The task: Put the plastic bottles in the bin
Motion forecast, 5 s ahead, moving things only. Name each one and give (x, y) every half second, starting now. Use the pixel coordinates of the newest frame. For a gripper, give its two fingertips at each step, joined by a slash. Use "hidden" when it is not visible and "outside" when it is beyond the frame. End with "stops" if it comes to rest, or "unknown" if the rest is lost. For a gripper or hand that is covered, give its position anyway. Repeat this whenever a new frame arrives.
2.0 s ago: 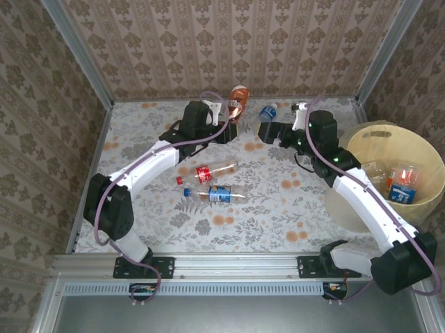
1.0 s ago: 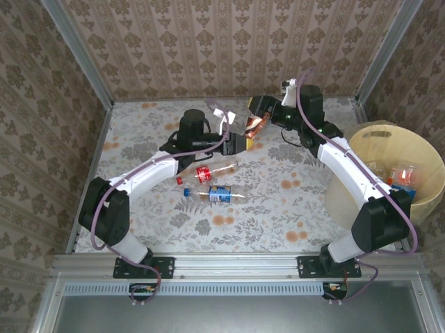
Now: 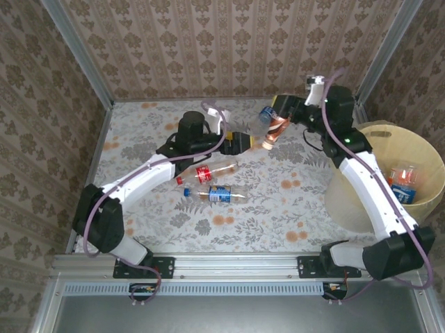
brown-labelled bottle: (278, 126) (319, 121) hidden hidden hidden (377, 184) stops
robot's left gripper: (239, 135)/(254, 137) (225, 135)/(244, 132) (221, 141)/(241, 135) (223, 138)/(243, 130) (222, 138)/(242, 130) (222, 138)/(241, 129) (215, 143)/(234, 134) (203, 144)/(223, 133) (193, 150)/(212, 138) (184, 157)/(203, 144) (183, 160)/(201, 146)
robot's right gripper: (275, 98)/(287, 100) (318, 96)/(334, 97) (367, 106)/(390, 110) (403, 126)/(427, 130) (389, 140)/(423, 145) (375, 136)/(412, 142) (330, 114)/(366, 115) (278, 106)/(309, 101) (250, 107)/(276, 103) (258, 113)/(280, 118) (253, 113)/(274, 120)

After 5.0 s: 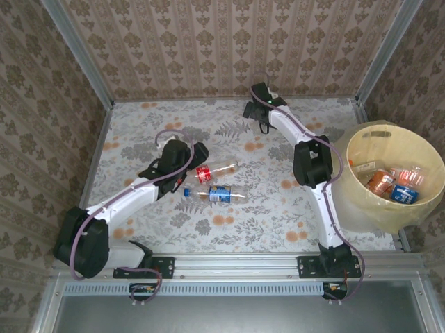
water bottle with white cap: (265, 118) (265, 118) (265, 118) hidden (270, 101) (311, 90) (354, 94) (378, 101) hidden hidden (377, 158)
robot's left gripper: (183, 160)/(201, 147) (180, 162)/(198, 148) (178, 163)/(196, 148) (178, 163)/(196, 148) (178, 163)/(196, 148) (185, 162)/(203, 147) (194, 155)/(212, 141) (201, 147)/(219, 134) (197, 150)/(216, 137) (192, 152)/(212, 138) (183, 160)/(202, 145)
robot's right gripper: (253, 113)/(274, 120) (254, 116)/(272, 123) (256, 119)/(271, 125) (257, 120)/(270, 124) (264, 108)/(278, 110) (292, 96)/(309, 96) (346, 105)/(365, 108) (383, 121)/(404, 128) (380, 131)/(417, 142) (355, 121)/(390, 131) (291, 120)/(320, 114)

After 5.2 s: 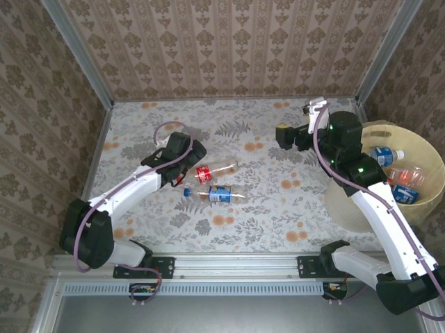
Coca-Cola bottle with red cap: (209, 172) (209, 172) (209, 172) (212, 166) (216, 157) (220, 148) (266, 105) (336, 106) (366, 133) (369, 169) (369, 168)
Pepsi bottle with blue cap: (217, 194) (217, 194) (217, 194) (217, 194) (217, 194) (217, 194) (217, 196) (222, 193) (224, 186) (225, 178) (241, 158)
robot's left gripper: (180, 164)/(198, 147) (169, 180)/(184, 159) (167, 181)/(178, 159) (175, 177)/(184, 156) (178, 176)/(187, 155) (169, 182)/(179, 160) (190, 199)/(204, 178) (206, 203)/(220, 183) (212, 195)/(222, 182) (213, 172)/(224, 163) (240, 110)/(251, 109)
robot's right gripper: (280, 125)/(308, 116) (259, 144)/(281, 129) (228, 171)/(235, 148) (220, 176)/(220, 158) (218, 182)/(216, 167) (226, 166)/(228, 156) (264, 115)/(275, 103) (330, 123)/(349, 117) (376, 144)/(402, 145) (360, 135)/(398, 142) (269, 129)/(289, 121)

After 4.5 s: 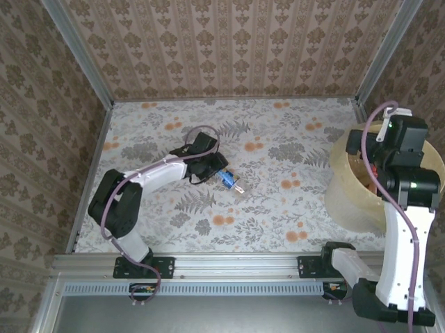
brown-labelled bottle: (378, 186) (378, 186) (378, 186) (378, 186) (378, 187) hidden hidden (378, 187) (382, 189) (388, 191) (388, 191)
water bottle with white cap: (377, 158) (377, 158) (377, 158) (377, 158) (377, 158) hidden hidden (378, 158) (381, 158) (388, 159) (388, 159)
Coca-Cola bottle with red cap: (369, 169) (369, 168) (369, 167) (368, 167) (366, 168) (366, 168) (366, 168) (366, 168) (372, 169) (380, 171) (380, 171)
Pepsi bottle with blue cap: (225, 178) (241, 158) (256, 139) (299, 130) (384, 134) (399, 149) (396, 166) (396, 170) (401, 170) (410, 171) (410, 171)
cream bin with liner: (387, 177) (387, 177) (387, 177) (387, 177) (387, 177) (387, 177) (387, 177) (387, 177) (390, 178) (396, 179) (396, 179)
robot's left gripper: (213, 171)/(224, 162) (241, 109)/(252, 109) (259, 108)/(267, 111) (258, 107)/(270, 111) (216, 101)/(237, 100) (205, 113)/(227, 107) (172, 118)/(195, 108) (116, 156)/(139, 140) (117, 168)/(141, 158) (129, 161)/(153, 157) (128, 161)/(153, 157)
robot's right gripper: (359, 135)/(397, 141) (268, 129)/(288, 121) (248, 137)/(261, 126) (269, 129)/(280, 123) (377, 131)/(399, 132) (388, 162)/(420, 166) (336, 125)/(373, 123) (268, 146)/(291, 140) (294, 152)/(317, 154) (305, 151)/(329, 153) (295, 157)/(318, 157)

